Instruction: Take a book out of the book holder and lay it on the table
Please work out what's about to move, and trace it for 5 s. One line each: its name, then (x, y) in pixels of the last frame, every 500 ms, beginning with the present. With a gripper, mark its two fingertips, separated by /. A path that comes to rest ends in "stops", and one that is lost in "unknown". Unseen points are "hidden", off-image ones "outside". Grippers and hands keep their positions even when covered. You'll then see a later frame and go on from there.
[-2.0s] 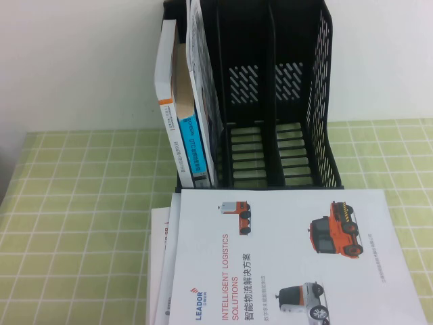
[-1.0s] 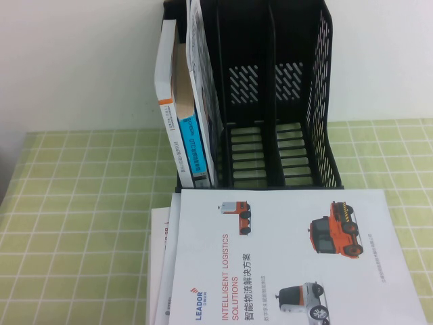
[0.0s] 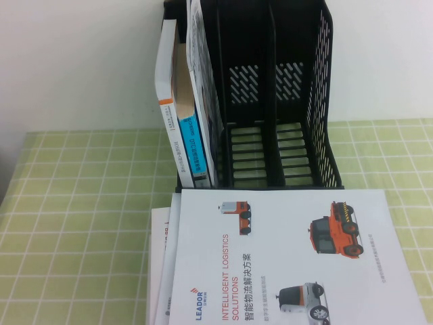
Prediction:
magazine with a man on the cover: (206, 91) (206, 91) (206, 91) (206, 91) (206, 91) (206, 91) (206, 91) (207, 91) (214, 92) (214, 93) (225, 54)
robot's left gripper: outside outside outside (36, 190)/(36, 190) (56, 182)/(56, 182) (107, 139)/(107, 139) (176, 63)/(176, 63) (189, 83)/(189, 83) (186, 82)/(186, 82) (187, 83)/(187, 83) (185, 79)/(185, 79)
robot's right gripper: outside outside outside outside outside (374, 199)/(374, 199) (239, 140)/(245, 136) (183, 93)/(215, 76) (211, 86)/(240, 75) (204, 101)/(217, 96) (218, 1)/outside

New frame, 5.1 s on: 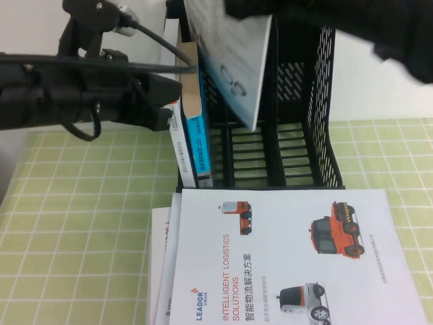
magazine with a man on the cover: (228, 45) (285, 87) (315, 149) (304, 240) (300, 234) (293, 237) (287, 240) (284, 245) (281, 248) stops
robot's left gripper: (180, 79)/(180, 79) (131, 36)/(131, 36) (97, 62)/(97, 62) (106, 87)/(106, 87) (109, 97)/(109, 97) (109, 97)/(109, 97) (113, 108)/(113, 108) (112, 111)/(113, 111) (88, 128)/(88, 128) (59, 269)/(59, 269) (58, 291)/(58, 291)
robot's right gripper: outside outside (338, 88)/(338, 85) (276, 276)/(276, 274) (252, 243)/(252, 241) (262, 209)/(262, 206) (241, 274)/(241, 271) (221, 324)/(225, 274) (214, 240)/(217, 215) (341, 232)/(341, 232) outside

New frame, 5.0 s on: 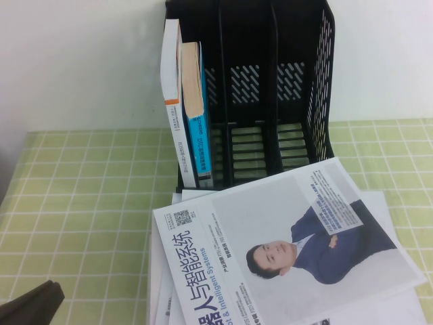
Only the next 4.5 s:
robot's left gripper: (58, 291)/(58, 291) (64, 297)/(64, 297) (67, 314)/(67, 314) outside stops

